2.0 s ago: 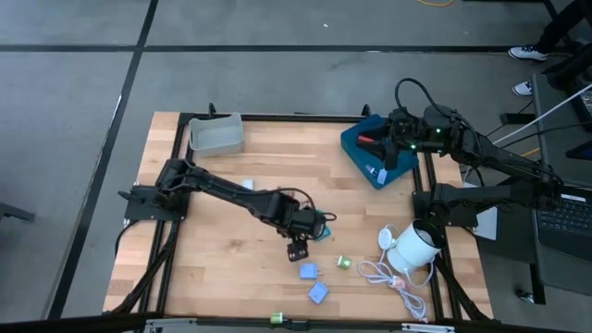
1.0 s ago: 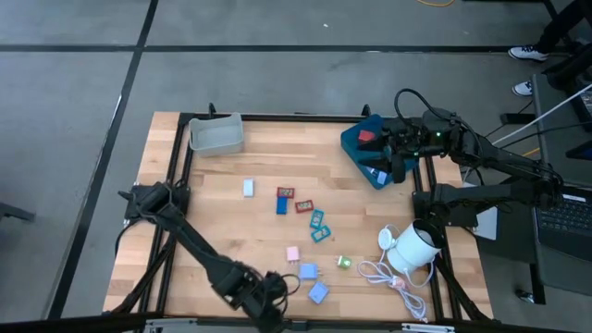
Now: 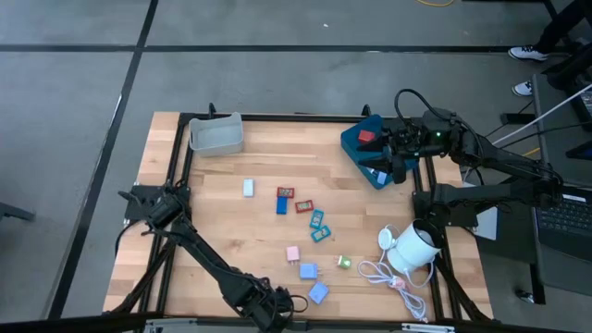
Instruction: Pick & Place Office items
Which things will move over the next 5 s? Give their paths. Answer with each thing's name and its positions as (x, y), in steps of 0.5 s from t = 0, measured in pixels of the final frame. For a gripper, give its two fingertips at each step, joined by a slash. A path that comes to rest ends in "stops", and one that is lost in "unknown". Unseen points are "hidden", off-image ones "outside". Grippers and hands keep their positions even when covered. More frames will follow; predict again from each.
robot's left gripper: (273, 309)/(277, 330) (271, 310)/(273, 329) (273, 310)/(275, 327) (277, 306)/(279, 324) (274, 310)/(275, 325) (271, 309)/(271, 324) (277, 303)/(278, 318) (285, 301)/(285, 315) (284, 293)/(286, 307) (274, 301)/(284, 313) (296, 291)/(311, 293)
robot's right gripper: (358, 163)/(356, 150) (358, 163)/(356, 150) (357, 164)/(355, 150) (356, 164)/(354, 151) (357, 166)/(354, 152) (357, 166)/(354, 152) (357, 166)/(354, 152) (357, 166)/(354, 152) (357, 165)/(354, 152) (357, 168)/(354, 154) (366, 186)/(358, 171)

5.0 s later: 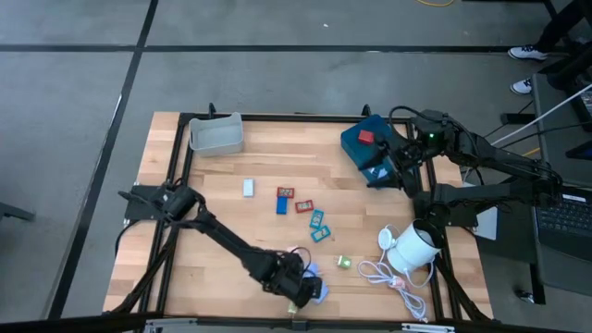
green charger plug: (293, 307) (292, 307) (294, 308) hidden hidden hidden hidden (343, 144) (347, 134) (365, 131) (366, 130)
lavender-blue charger plug: (318, 292) (318, 292) (318, 292) (318, 292) (321, 291) (329, 285) (339, 278) stops
robot's left gripper: (296, 291)/(311, 293) (285, 300)/(300, 302) (291, 304)/(307, 306) (285, 310)/(298, 311) (290, 304)/(299, 305) (311, 262)/(318, 264) (333, 203)/(339, 209) (342, 142)/(345, 147) (346, 141)/(348, 144) (370, 131)/(370, 134) (368, 133)/(370, 136)
robot's right gripper: (366, 186)/(358, 171) (367, 187)/(358, 172) (367, 187)/(358, 171) (367, 187)/(358, 171) (367, 187)/(358, 171) (363, 176)/(355, 161) (358, 148)/(354, 135) (361, 128)/(359, 115) (360, 123)/(360, 111) (360, 113)/(363, 105) (360, 112)/(363, 104)

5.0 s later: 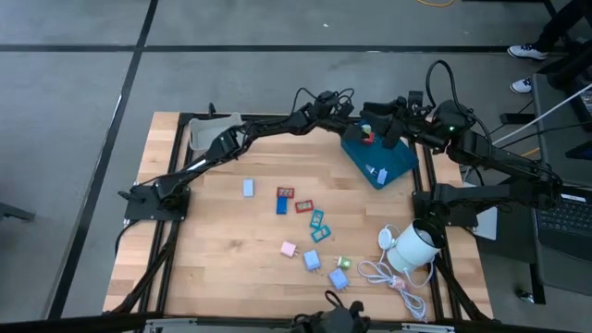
green charger plug: (366, 130) (365, 159) hidden hidden hidden (365, 159) stops
robot's left gripper: (368, 133)/(370, 136) (368, 127)/(371, 130) (348, 78)/(344, 83) (244, 53)/(255, 67) (210, 99)/(221, 114) (196, 119)/(205, 134) (217, 175)/(224, 187) (224, 194)/(230, 205) (218, 191)/(225, 200) (218, 189)/(224, 198) (217, 187)/(223, 195)
robot's right gripper: (360, 112)/(363, 104) (360, 112)/(364, 104) (354, 131)/(355, 121) (326, 182)/(329, 170) (306, 218)/(312, 204) (288, 238)/(294, 223) (289, 247)/(295, 232) (286, 252)/(292, 238) (284, 252)/(291, 238) (284, 249)/(292, 237) (271, 233)/(279, 222)

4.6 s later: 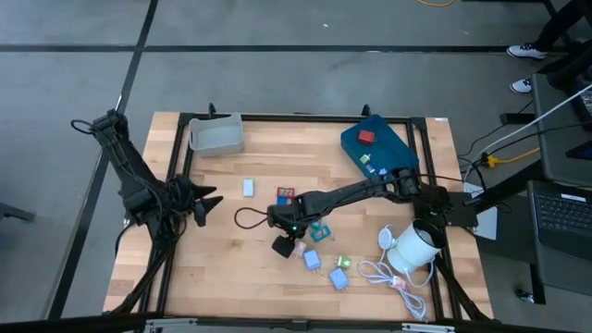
pink charger plug: (299, 249) (293, 246) (288, 244) (285, 242) hidden hidden hidden hidden hidden (301, 118) (344, 132)
robot's right gripper: (284, 248)/(293, 236) (265, 229)/(273, 217) (283, 228)/(277, 213) (285, 250)/(273, 236) (286, 250)/(275, 237) (288, 248)/(277, 235) (286, 247)/(279, 238) (274, 234)/(270, 223) (291, 182)/(290, 171) (299, 125)/(302, 116) (339, 140)/(346, 135)

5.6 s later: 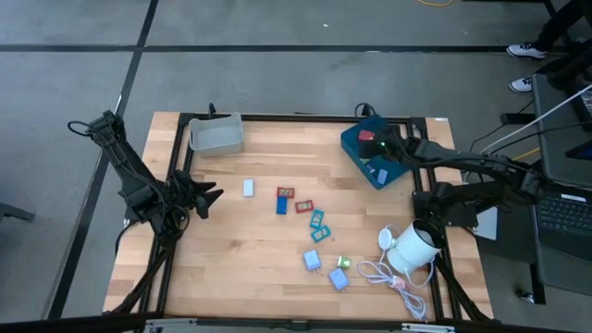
robot's right gripper: (370, 144)/(379, 144) (362, 141)/(378, 142) (334, 171)/(340, 166) (343, 230)/(349, 222) (347, 265)/(352, 254) (346, 270)/(350, 259) (344, 270)/(348, 260) (341, 266)/(346, 256) (339, 259)/(343, 253) (315, 219)/(321, 215) (338, 171)/(345, 168)

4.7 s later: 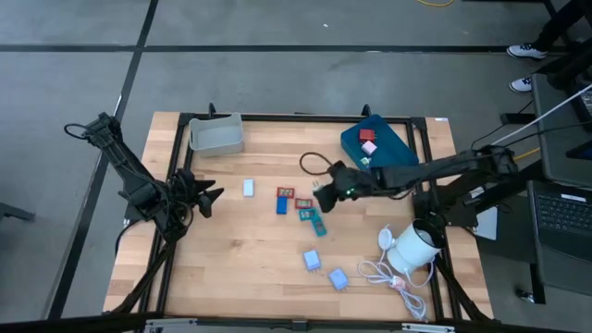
green charger plug: (317, 186) hidden hidden (377, 160) hidden (378, 161) stops
robot's right gripper: (314, 193)/(319, 190) (355, 165)/(363, 163) (373, 153)/(381, 152) (370, 154)/(388, 151) (328, 206)/(337, 202) (331, 276)/(343, 274) (324, 280)/(338, 271) (327, 281)/(341, 272) (330, 283)/(345, 274) (332, 281)/(347, 271) (331, 274)/(342, 268)

